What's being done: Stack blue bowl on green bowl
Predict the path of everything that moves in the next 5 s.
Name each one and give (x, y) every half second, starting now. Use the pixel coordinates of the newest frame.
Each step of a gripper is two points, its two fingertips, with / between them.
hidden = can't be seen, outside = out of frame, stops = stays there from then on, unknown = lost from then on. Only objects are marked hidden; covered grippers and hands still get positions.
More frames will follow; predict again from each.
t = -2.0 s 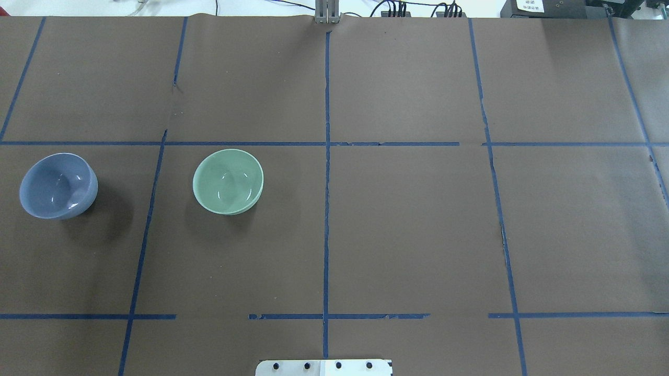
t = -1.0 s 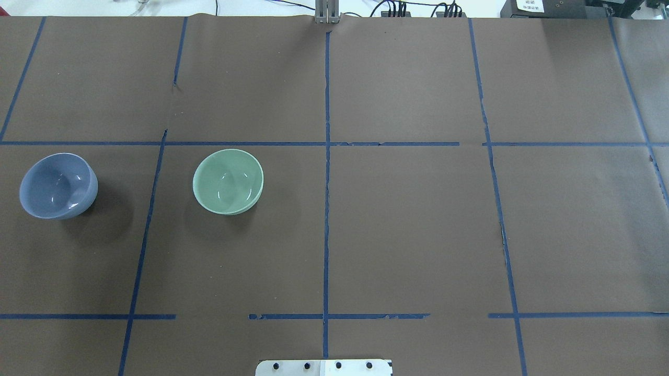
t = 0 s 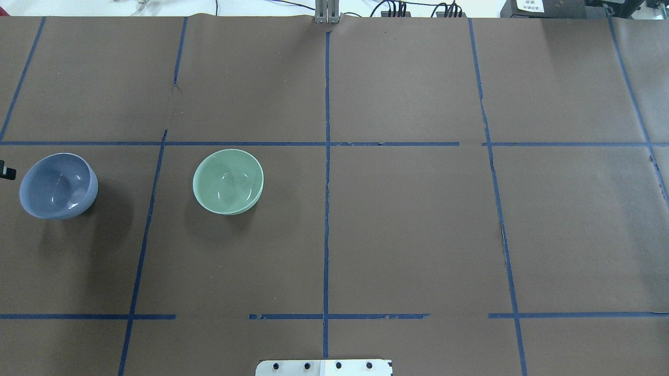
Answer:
blue bowl: (59, 186) (59, 186) (55, 186) (51, 187) (47, 187) (30, 154) (85, 153) (152, 158) (219, 162) (222, 170) (224, 179)
robot's left gripper: outside/(15, 174) (9, 183)/(43, 182) (23, 186)/(44, 186) (34, 186)/(36, 186) (23, 187)/(25, 187) outside (65, 152)/(67, 152) (154, 157)/(156, 156) (188, 171)/(190, 170) (190, 174)/(192, 174) (180, 176)/(199, 172)

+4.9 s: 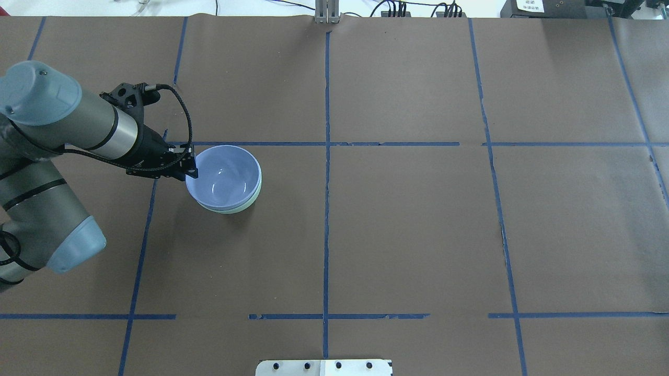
robot's left gripper: (186, 175)/(194, 174) (167, 175)/(205, 167) (107, 129)/(146, 132) outside/(19, 86) outside outside outside outside outside stops

